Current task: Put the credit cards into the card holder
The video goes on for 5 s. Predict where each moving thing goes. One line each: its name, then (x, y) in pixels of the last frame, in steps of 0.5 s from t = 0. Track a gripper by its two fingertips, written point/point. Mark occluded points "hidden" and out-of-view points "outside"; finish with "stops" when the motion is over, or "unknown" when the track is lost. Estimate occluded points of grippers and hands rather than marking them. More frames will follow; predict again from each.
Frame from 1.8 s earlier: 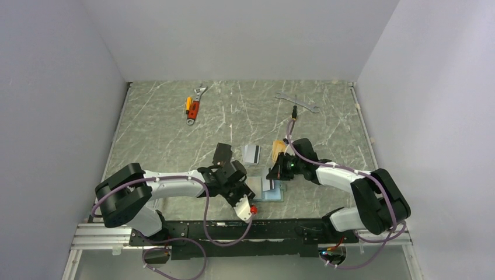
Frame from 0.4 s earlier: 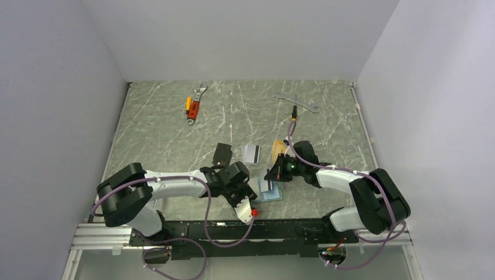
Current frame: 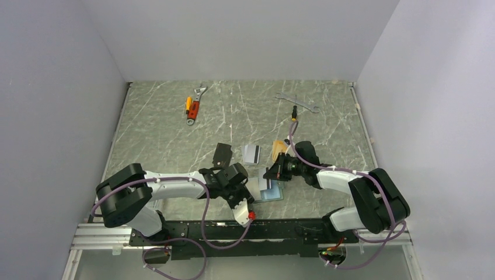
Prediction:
robot's right gripper: (264, 176)/(264, 176) (264, 179)/(264, 179) (265, 182)/(265, 182) (265, 185)/(265, 185) (268, 182)/(268, 182) (268, 182)/(268, 182) (266, 182)/(267, 182) (266, 183)/(266, 183) (265, 185)/(265, 185) stops

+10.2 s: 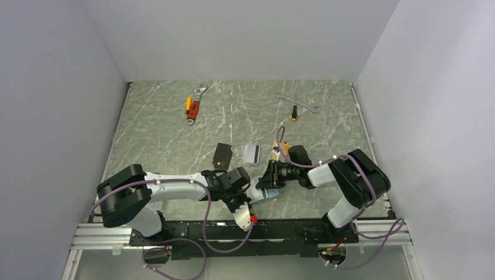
robot's left gripper: (244, 201)/(244, 202) (243, 202)/(242, 203) (243, 202)/(243, 202) (245, 198)/(245, 198) (243, 195)/(243, 195) (244, 195)/(244, 195) (247, 194)/(247, 195) (245, 197)/(245, 197) (245, 197)/(244, 198) (241, 195)/(239, 197) (236, 172)/(235, 178)
robot's right gripper: (256, 187)/(259, 187) (253, 184)/(260, 185) (249, 185)/(259, 185) (247, 186)/(260, 184) (251, 187)/(266, 184) (254, 182)/(269, 180) (256, 189)/(272, 187) (250, 193)/(265, 190) (249, 194)/(261, 190) (250, 182)/(267, 179) (271, 182)/(290, 181)

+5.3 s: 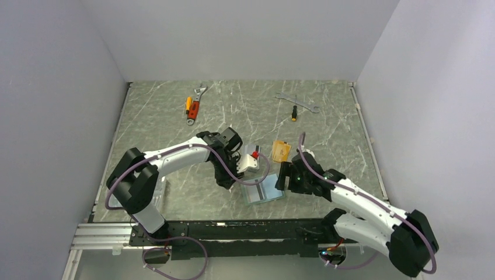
green card holder with blue sleeves: (262, 190) (260, 190) (260, 190) (262, 189) (258, 184) (253, 187) (246, 190) (240, 193) (239, 193) hidden (253, 175)
robot's left gripper: (229, 183)/(230, 189) (238, 188)/(238, 193) (241, 190)/(241, 192) (244, 190)/(244, 192) (239, 179)/(240, 182) (229, 167)/(229, 170) (225, 166)/(226, 168) (223, 163)/(224, 165) (218, 160)/(219, 161) (218, 159)/(219, 161) (222, 165)/(222, 166)
robot's right gripper: (277, 186)/(295, 189) (273, 184)/(284, 190) (272, 187)/(278, 192) (271, 185)/(275, 188) (266, 180)/(267, 180) (255, 182)/(258, 181) (246, 188)/(257, 183) (239, 198)/(252, 189) (239, 199)/(249, 192) (249, 190)/(249, 190) (262, 176)/(262, 176)

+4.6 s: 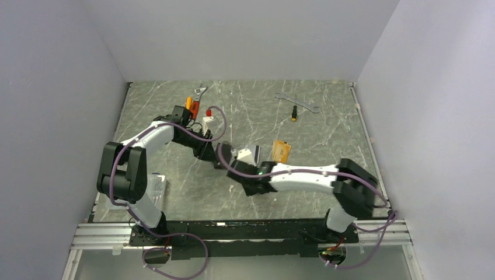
green card holder with blue sleeves: hidden (253, 175) (258, 180) (259, 181) (258, 179) (258, 179) (259, 176) (263, 175) (264, 176) (266, 176) (266, 180)
robot's left gripper: (218, 159)/(219, 161) (227, 170)/(228, 171) (236, 177)/(238, 178) (246, 182)/(247, 183) (247, 171)/(248, 173) (237, 175)/(244, 179) (241, 175)/(249, 178) (248, 175)/(255, 178) (256, 172)/(260, 178) (266, 177)/(268, 185) (262, 184)/(264, 194)
robot's right gripper: (251, 187)/(252, 187) (262, 177)/(262, 177) (275, 186)/(275, 186) (277, 190)/(277, 190) (274, 188)/(275, 188) (274, 189)/(274, 189) (272, 187)/(272, 188) (272, 187)/(272, 187) (271, 187)/(272, 187) (270, 187)/(271, 187) (276, 187)/(284, 190)

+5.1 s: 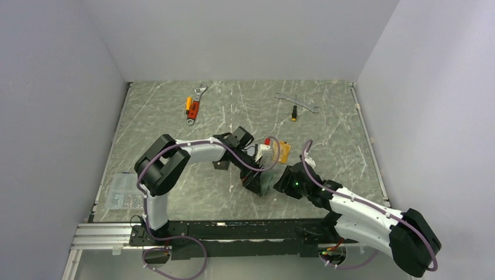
green card holder with blue sleeves: (266, 181) (262, 182) (258, 185) (260, 188) (261, 185) (261, 178) (259, 177) (258, 177) (258, 177) (258, 178) (256, 181)
robot's left gripper: (261, 185)/(262, 195) (257, 183)/(258, 192) (254, 177)/(253, 188) (257, 191)/(253, 203) (255, 191)/(252, 204) (253, 165)/(253, 182) (224, 131)/(232, 148) (213, 134)/(225, 151) (235, 168)/(235, 189) (246, 172)/(244, 190) (245, 184)/(243, 200)
robot's right gripper: (275, 186)/(284, 189) (267, 185)/(280, 187) (262, 189)/(274, 187) (267, 186)/(273, 185) (278, 189)/(284, 191) (281, 178)/(291, 182) (262, 158)/(273, 161) (266, 170)/(270, 171) (266, 172)/(269, 172) (265, 172)/(268, 172) (259, 166)/(262, 166)

